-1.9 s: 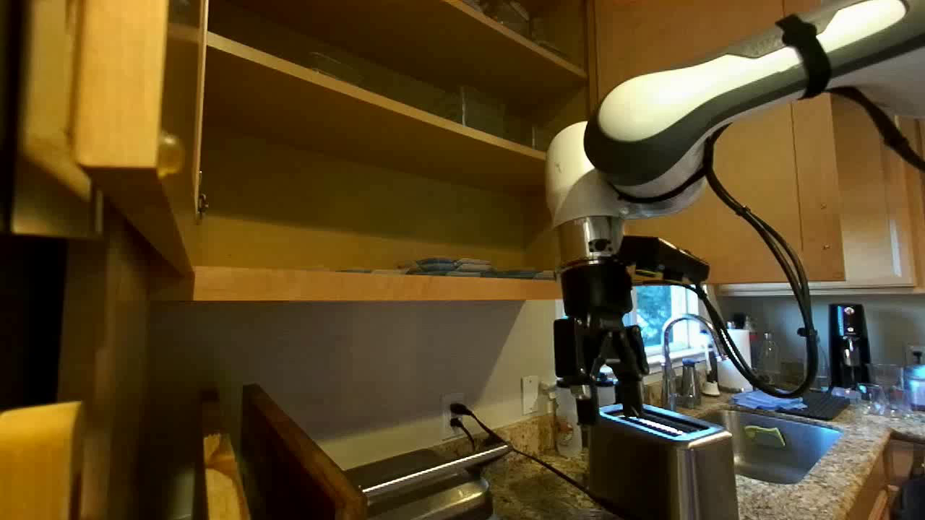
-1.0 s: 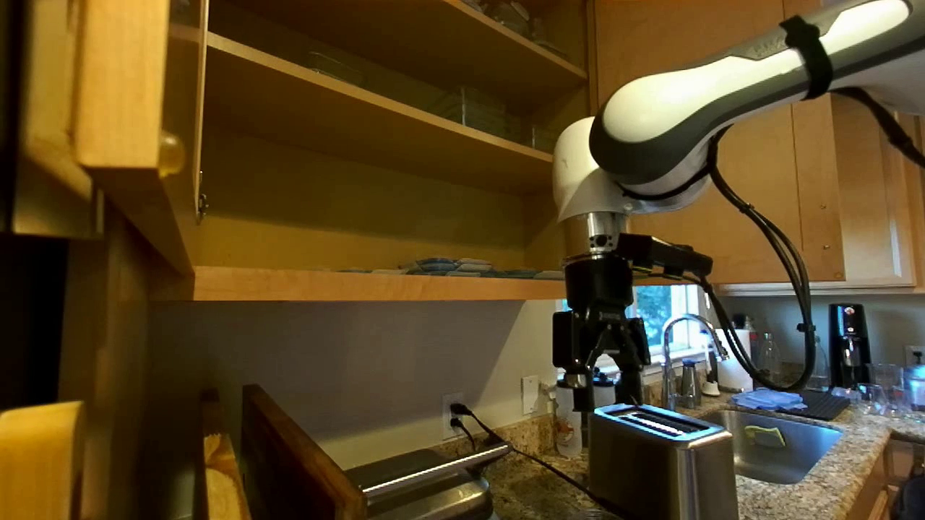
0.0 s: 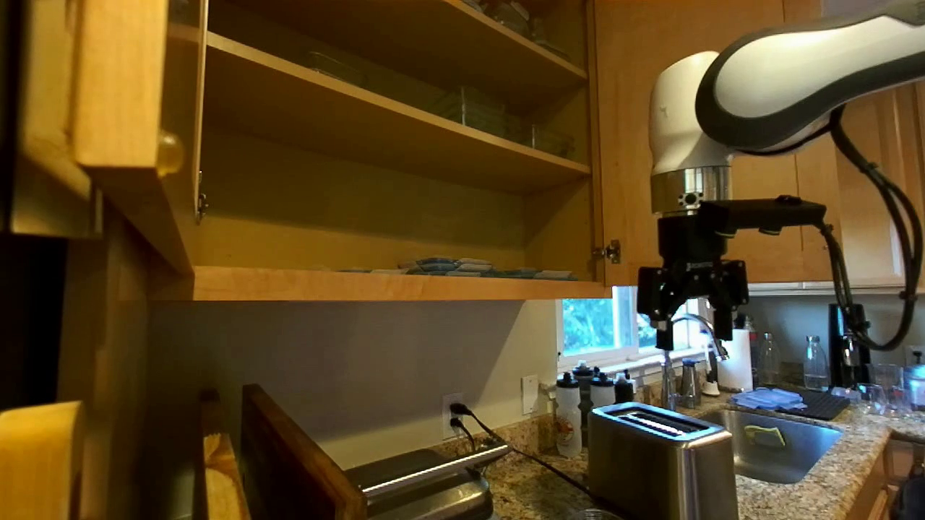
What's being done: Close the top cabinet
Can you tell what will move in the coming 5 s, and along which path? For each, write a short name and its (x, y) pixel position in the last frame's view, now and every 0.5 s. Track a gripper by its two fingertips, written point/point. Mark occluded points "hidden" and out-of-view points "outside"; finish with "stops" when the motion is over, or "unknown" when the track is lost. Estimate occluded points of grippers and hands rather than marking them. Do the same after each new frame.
gripper: (721, 340)/(668, 349) (816, 318)/(749, 323) (869, 311)/(795, 316) (856, 311)/(783, 316) (753, 300)/(693, 303) (799, 284)/(736, 294) (864, 287)/(795, 297) (904, 270)/(838, 284) (903, 269)/(837, 282) (900, 270)/(835, 282) (892, 266)/(834, 275)

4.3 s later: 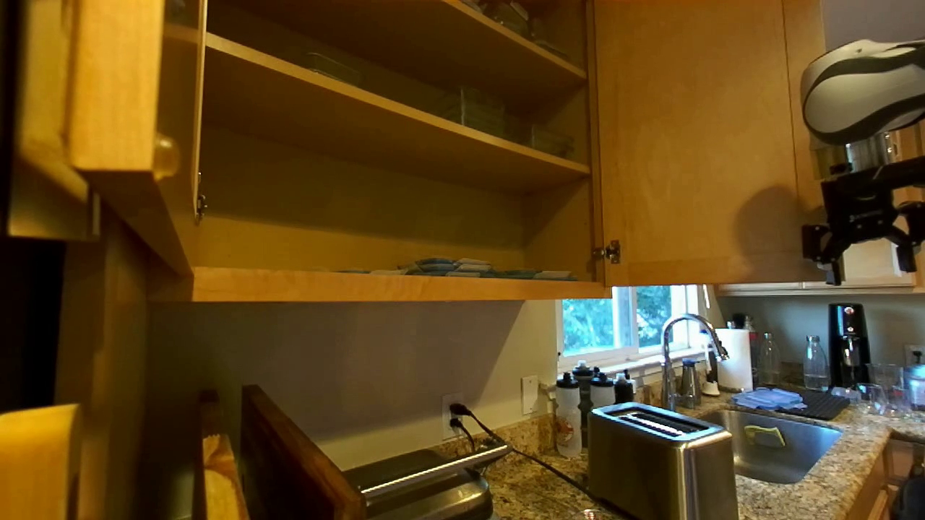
wooden cabinet door with metal handle: (717, 140) (717, 140) (717, 140) (717, 140) (717, 140) (717, 140) (718, 140) (712, 140) (697, 140) (690, 140) (660, 140)
gripper: (903, 270)/(837, 282) (895, 267)/(834, 278) (882, 261)/(829, 269) (862, 264)/(815, 269) (848, 259)/(807, 266) (834, 243)/(805, 253) (834, 239)/(814, 253) (821, 224)/(812, 244) (771, 214)/(777, 238) (769, 214)/(776, 240) (730, 195)/(748, 229)

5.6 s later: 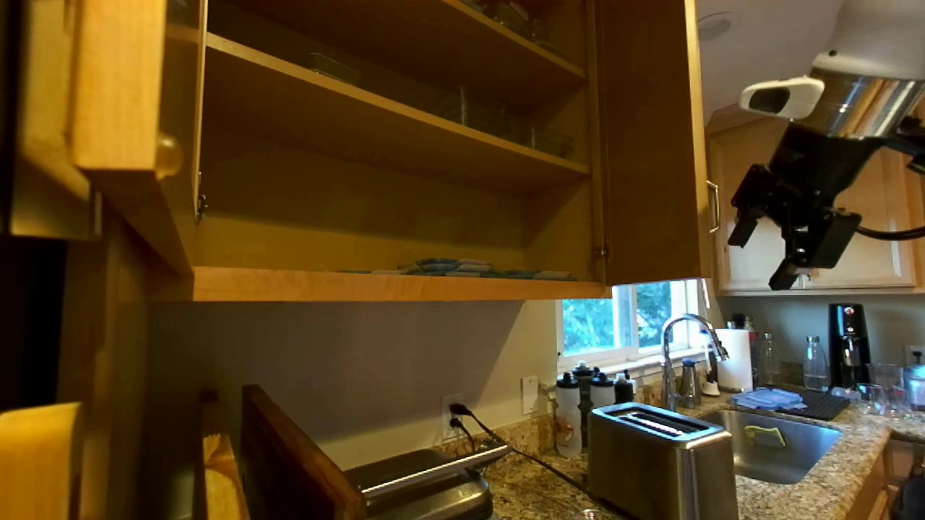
wooden cabinet door with metal handle: (653, 140) (653, 140) (653, 140) (653, 140) (648, 140) (621, 140) (597, 140) (585, 140) (578, 140) (573, 140) (568, 140)
gripper: (736, 244)/(776, 283) (760, 269)/(789, 305) (785, 259)/(798, 282) (742, 245)/(750, 258) (702, 227)/(712, 239) (649, 217)/(663, 229) (600, 222)/(614, 237) (600, 225)/(611, 243) (634, 230)/(630, 249) (643, 252)/(636, 260) (629, 249)/(625, 253)

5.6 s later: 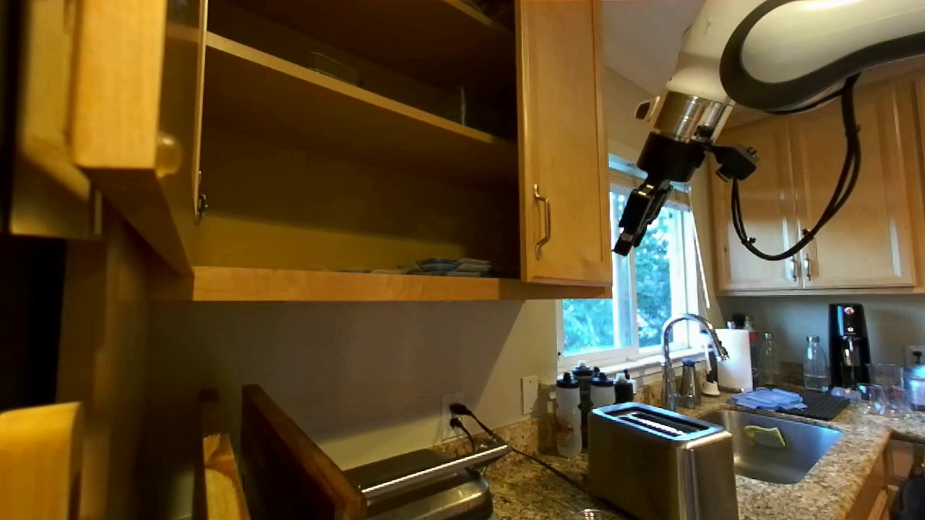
wooden cabinet door with metal handle: (562, 140) (558, 140) (553, 140) (546, 140) stops
gripper: (631, 244)/(620, 252) (591, 227)/(584, 230) (538, 224)/(538, 224) (509, 220)/(508, 220) (507, 224)/(503, 225) (532, 244)/(518, 249) (550, 260)/(536, 266) (541, 251)/(532, 258) (541, 251)/(533, 258) (518, 242)/(520, 247) (476, 254)/(479, 255)

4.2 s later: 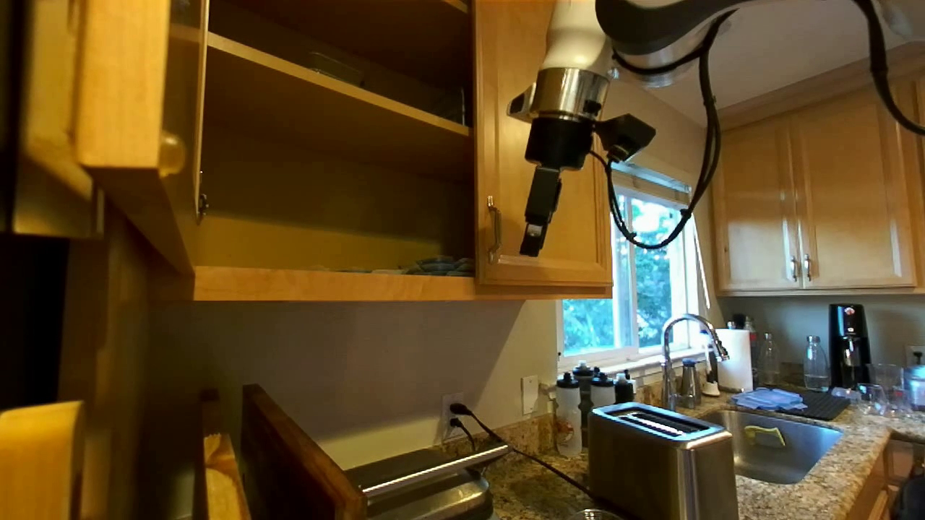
gripper: (534, 248)/(529, 255) (508, 243)/(513, 246) (451, 261)/(453, 263) (429, 266)/(432, 268) (423, 269)/(427, 267) (408, 263)/(416, 239) (418, 255)/(447, 218) (395, 262)/(446, 213) (341, 259)/(365, 188) (334, 264)/(355, 194) (284, 249)/(283, 133)

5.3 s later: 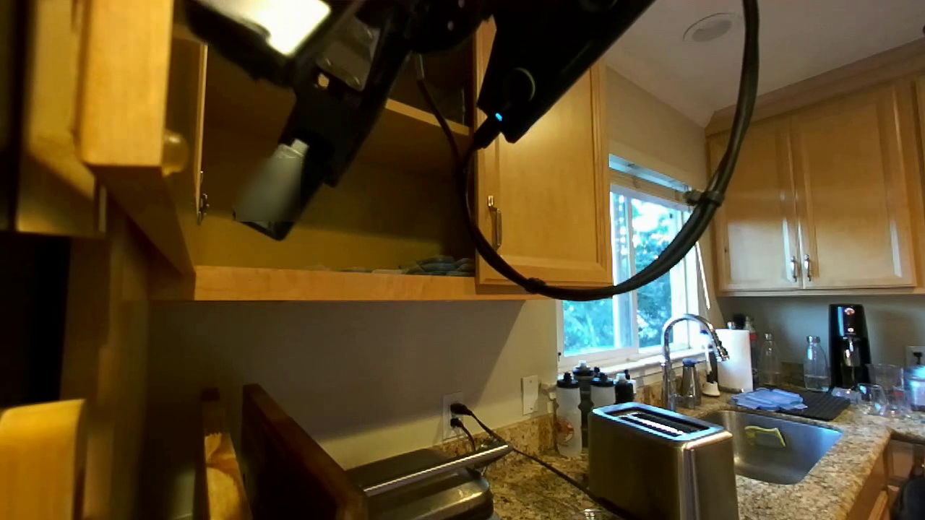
wooden cabinet door with metal handle: (143, 114) (143, 114) (143, 114) (154, 115) (165, 116) (238, 120) (310, 124) (370, 128) stops
gripper: (248, 224)/(216, 57) (187, 182)/outside (182, 181)/outside (211, 161)/(23, 27) (254, 169)/(87, 43) (411, 191)/(378, 119) (531, 202)/(535, 168) (573, 213)/(572, 195) (591, 230)/(583, 223) (601, 237)/(586, 231) (610, 248)/(585, 242)

